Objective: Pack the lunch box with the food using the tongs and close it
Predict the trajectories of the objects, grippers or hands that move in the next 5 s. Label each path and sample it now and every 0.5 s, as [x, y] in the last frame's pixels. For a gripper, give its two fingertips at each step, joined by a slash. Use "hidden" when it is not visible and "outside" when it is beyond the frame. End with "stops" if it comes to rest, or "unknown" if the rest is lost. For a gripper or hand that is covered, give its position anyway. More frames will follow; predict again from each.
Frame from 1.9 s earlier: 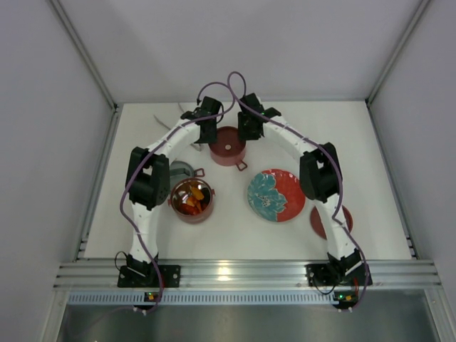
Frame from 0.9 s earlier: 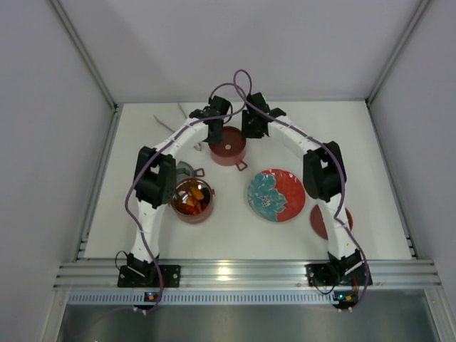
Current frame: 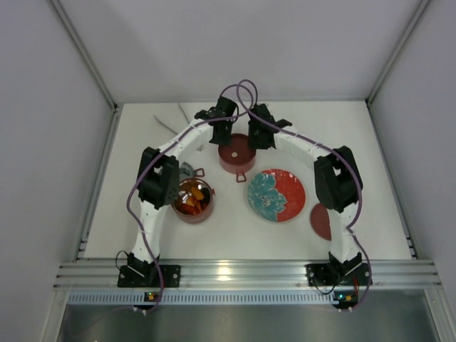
robot's left gripper: [218, 145]/[223, 145] [218, 145]/[223, 145] [218, 145]/[223, 145] [213, 144]/[224, 145] [212, 143]/[225, 144] [214, 139]/[230, 141] [218, 157]/[233, 159] stops
robot's right gripper: [251, 147]/[256, 147] [252, 142]/[258, 142] [251, 143]/[257, 144] [251, 148]/[257, 148] [263, 129]/[270, 130] [324, 194]/[334, 200] [330, 217]/[338, 224] [322, 228]/[327, 231] [315, 218]/[322, 223] [313, 213]/[320, 217] [315, 205]/[321, 209]

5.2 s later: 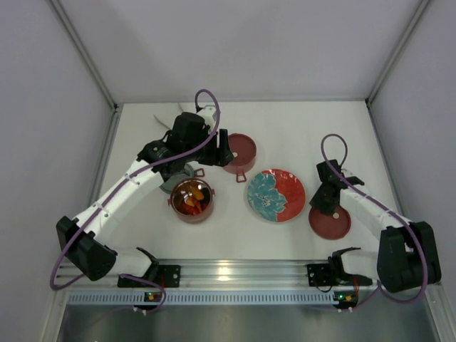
dark red steel-lined food container: [192, 200] [192, 200] [192, 200] [192, 200] [192, 200] [199, 206] [211, 214] [214, 217] stops
round dark red lid: [329, 220] [329, 220] [330, 219] [332, 214] [331, 207] [323, 195] [299, 183] [264, 186] [228, 194] [215, 209] [214, 213]
robot's left gripper: [218, 155]/[233, 158] [217, 156]/[232, 158] [210, 157]/[226, 158] [179, 176]/[193, 171] [165, 188]/[176, 179] [176, 188]/[182, 183] [204, 190]/[211, 186] [174, 164]/[183, 156] [151, 139]/[162, 129] [143, 123]/[155, 111] [144, 121]/[156, 111]
robot's right gripper: [315, 207]/[321, 211] [313, 204]/[319, 208] [313, 204]/[317, 206] [315, 202]/[316, 202] [314, 194]/[315, 195] [309, 183]/[310, 184] [280, 171]/[280, 172] [244, 172]/[245, 172] [207, 198]/[207, 197] [195, 216]/[196, 215] [194, 226]/[195, 225]

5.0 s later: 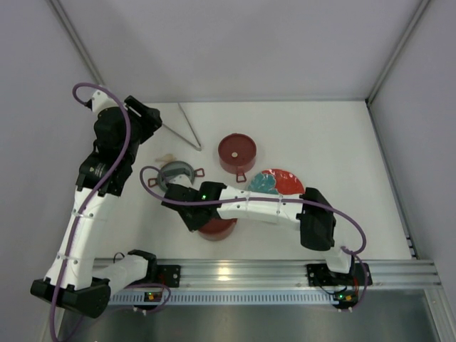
dark red steel-lined food container: [214, 217] [214, 217] [214, 217] [214, 217] [215, 216] [216, 216] [218, 215] [220, 213] [222, 212] [223, 206] [224, 200]
round dark red lid: [214, 213] [214, 213] [214, 213] [213, 212] [214, 212] [216, 212] [218, 210] [220, 209] [222, 207] [222, 202] [223, 196]
robot's left gripper: [143, 121]/[156, 111] [145, 121]/[158, 111] [145, 121]/[159, 111] [161, 155]/[170, 149] [179, 192]/[184, 189] [191, 218]/[196, 217] [197, 218]/[202, 216] [200, 215]/[204, 213] [200, 215]/[204, 213] [199, 215]/[205, 213] [204, 207]/[210, 204]
robot's right gripper: [194, 226]/[195, 225] [193, 228]/[198, 225] [197, 218]/[203, 213] [221, 204]/[227, 201] [221, 201]/[227, 199] [220, 204]/[226, 201] [219, 207]/[224, 205] [224, 195]/[229, 193] [237, 204]/[242, 202] [236, 201]/[242, 200] [229, 182]/[235, 181]

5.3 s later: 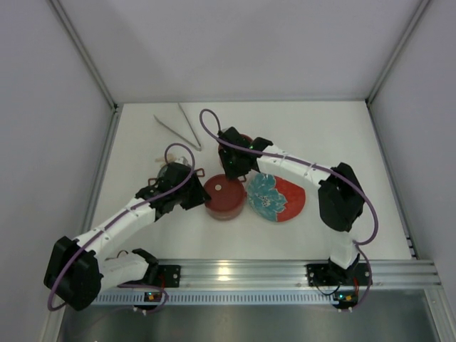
robot's left gripper: [202, 202]/[210, 199] [201, 202]/[210, 198] [200, 206]/[211, 202] [200, 204]/[211, 201] [200, 202]/[211, 198] [201, 188]/[212, 185] [201, 188]/[212, 185] [200, 188]/[212, 185] [200, 188]/[212, 185] [201, 189]/[213, 186] [216, 163]/[228, 160]
robot's right gripper: [228, 177]/[233, 175] [251, 144]/[258, 143] [254, 152]/[261, 152] [251, 153]/[257, 153] [254, 150]/[255, 150] [257, 149]/[258, 149] [257, 149]/[258, 149] [258, 145]/[259, 145] [259, 138]/[259, 138] [257, 143]/[262, 144] [257, 145]/[257, 145]

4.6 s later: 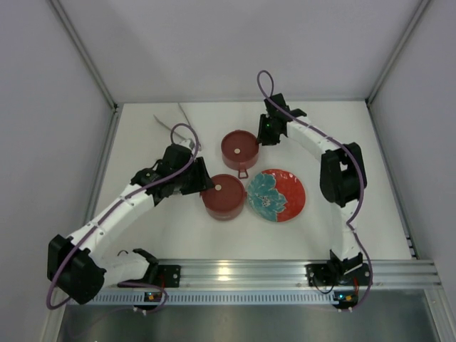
dark red lidded container with latch handles: [239, 150] [240, 147] [240, 143] stops
robot's left gripper: [201, 188]/[213, 185] [216, 163]/[228, 160] [218, 155]/[229, 150] [222, 156]/[232, 150] [218, 150]/[227, 144] [219, 148]/[227, 142] [219, 142]/[228, 135] [218, 149]/[227, 143] [222, 145]/[226, 142] stops
robot's right gripper: [257, 144]/[262, 145] [257, 145]/[257, 145] [255, 146]/[256, 146] [252, 147]/[253, 147] [250, 149]/[250, 150] [247, 149]/[248, 151] [243, 153]/[245, 155] [241, 144]/[243, 145] [243, 145]/[244, 146] [253, 144]/[255, 145] [266, 138]/[272, 140]

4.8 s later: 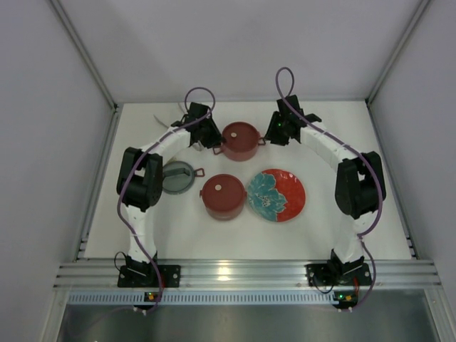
dark red lidded container with latch handles: [240, 141] [237, 143] [237, 143] [237, 142] [236, 137] [234, 132] [225, 155] [223, 181] [223, 188] stops
robot's left gripper: [221, 143]/[225, 140] [218, 144]/[222, 141] [218, 144]/[222, 141] [217, 144]/[221, 141] [216, 138]/[220, 135] [211, 131]/[216, 129] [201, 152]/[205, 150] [197, 178]/[202, 176] [198, 186]/[203, 184] stops
robot's right gripper: [265, 140]/[270, 142] [260, 139]/[269, 142] [258, 141]/[268, 144] [261, 125]/[271, 128] [265, 127]/[277, 130] [271, 125]/[283, 128] [279, 126]/[291, 129] [280, 131]/[292, 135] [280, 136]/[292, 139] [279, 139]/[290, 142] [278, 140]/[290, 143]

